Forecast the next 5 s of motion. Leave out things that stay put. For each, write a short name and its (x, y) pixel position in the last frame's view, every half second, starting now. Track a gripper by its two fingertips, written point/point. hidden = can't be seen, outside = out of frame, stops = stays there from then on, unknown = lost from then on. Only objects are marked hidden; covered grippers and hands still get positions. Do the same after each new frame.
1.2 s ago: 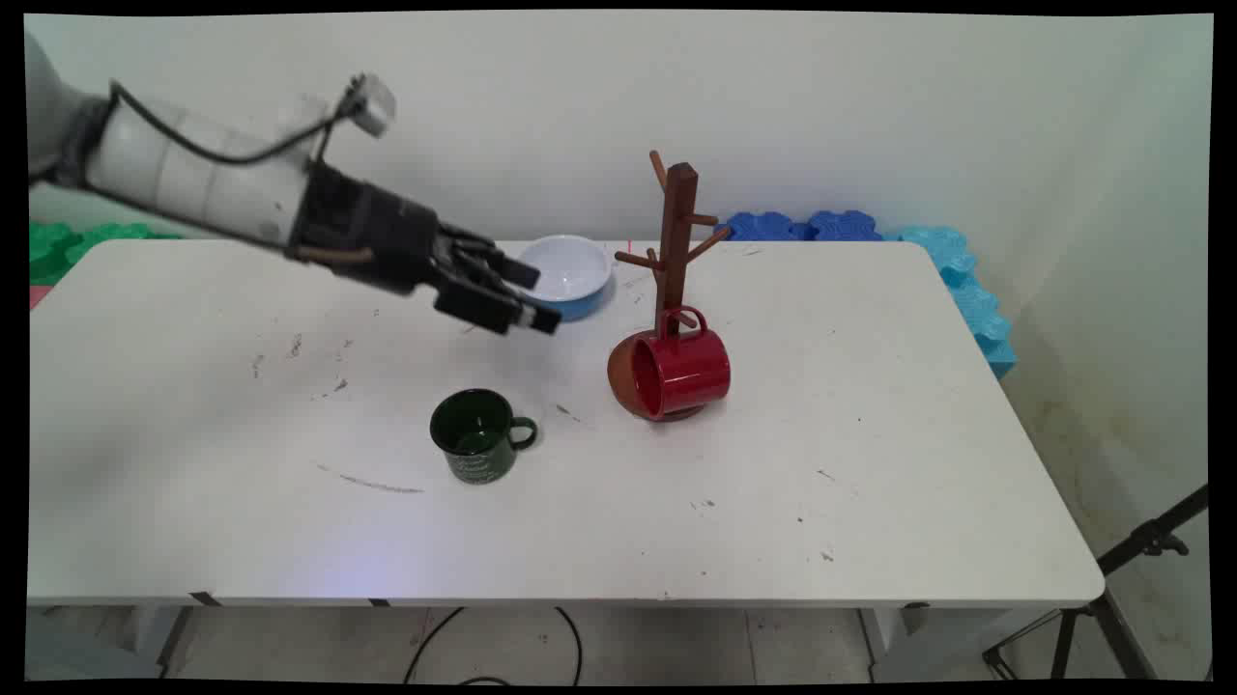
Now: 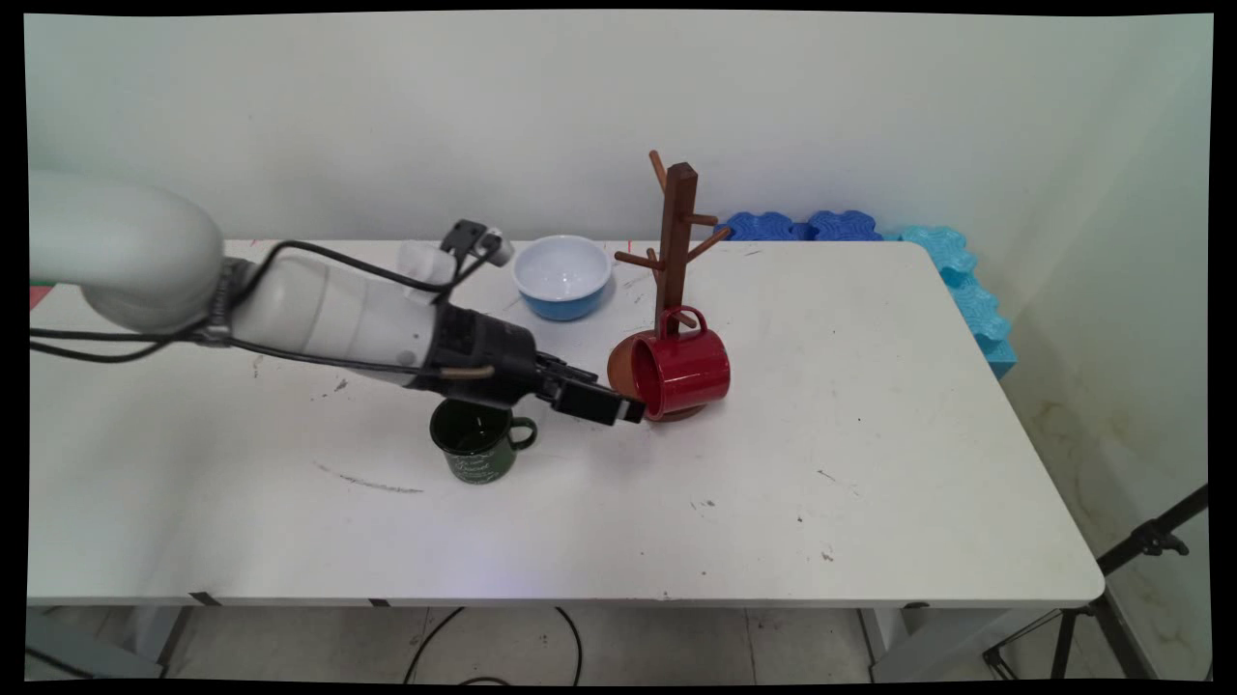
red mug: (682, 369) (682, 369) (682, 369) (684, 368) (688, 366) (692, 363) (701, 367) (712, 371) (719, 377) (685, 363) (634, 340)
robot gripper: (642, 411)/(597, 378) (670, 410)/(626, 378) (698, 408)/(655, 378) (718, 405)/(679, 379) (719, 397)/(694, 379) (721, 389)/(708, 380) (729, 393)/(717, 386) (740, 398)/(728, 391) (747, 407)/(735, 399) (705, 400)/(696, 391) (644, 385)/(639, 373)

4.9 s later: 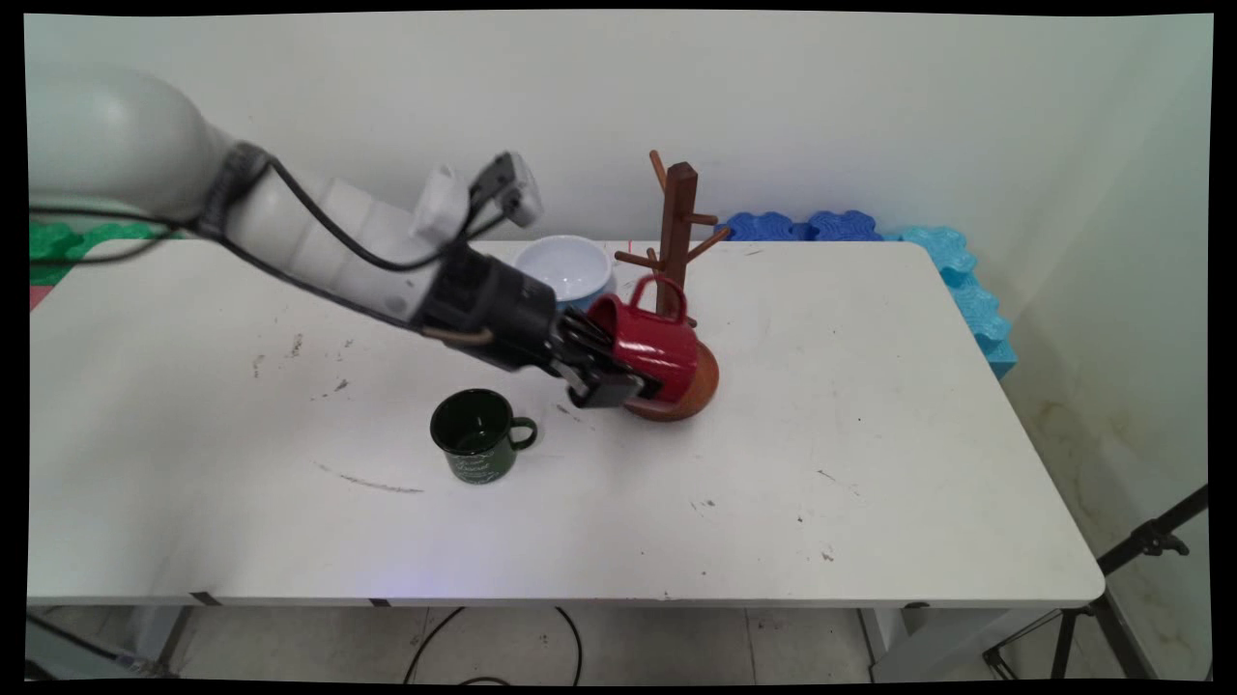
red mug: (644, 346) (578, 307) (526, 280) (504, 277) (493, 288) (487, 302) (486, 318) (492, 330) (499, 338) stops
robot gripper: (655, 390)/(649, 378) (583, 354)/(581, 343) (528, 326)/(528, 317) (499, 319)/(501, 309) (485, 325)/(487, 316) (479, 337)/(481, 327) (478, 353)/(480, 343) (485, 362)/(486, 353) (492, 369)/(492, 359) (496, 372)/(496, 362) (499, 382)/(500, 354)

